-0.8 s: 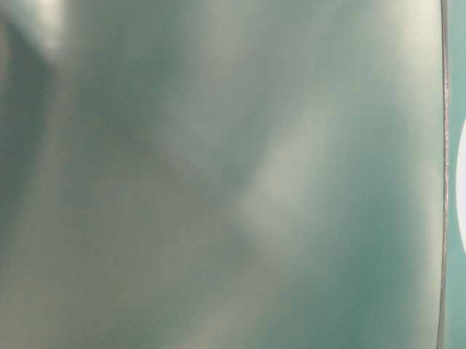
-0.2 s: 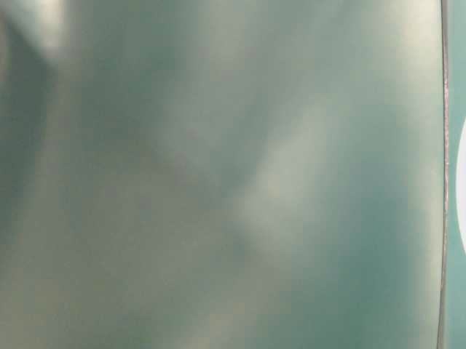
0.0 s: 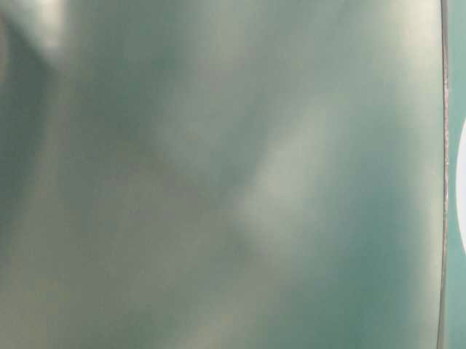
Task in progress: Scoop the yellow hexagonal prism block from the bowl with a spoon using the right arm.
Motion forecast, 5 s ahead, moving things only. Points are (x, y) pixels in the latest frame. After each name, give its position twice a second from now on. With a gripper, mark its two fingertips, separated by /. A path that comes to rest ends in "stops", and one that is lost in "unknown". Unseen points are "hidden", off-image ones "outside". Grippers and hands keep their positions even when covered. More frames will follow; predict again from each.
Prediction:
robot's right gripper: outside outside outside outside outside outside outside outside outside outside outside/(396, 8)

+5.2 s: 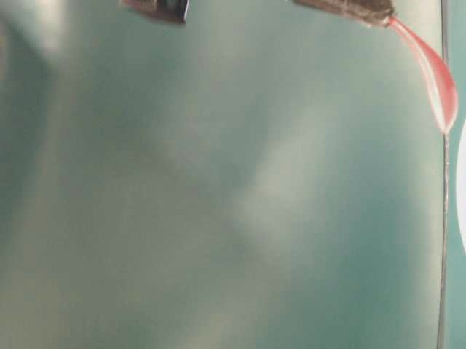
red plastic spoon: (410, 38) (426, 65) (452, 90) (465, 95) (465, 132) (465, 175) (463, 187) (443, 190) (422, 194) (402, 198) (335, 170)
yellow hexagonal prism block: hidden hidden hidden hidden hidden hidden hidden hidden hidden (427, 273) (348, 237)
robot's right gripper: (384, 10)/(382, 26) (403, 51)/(398, 64) (433, 85)/(421, 97) (463, 91)/(448, 103) outside/(458, 140) (459, 181)/(443, 183) (453, 193)/(438, 193) (442, 196)/(428, 195) (429, 189)/(416, 187) (384, 184)/(375, 180) (296, 137)/(295, 136)

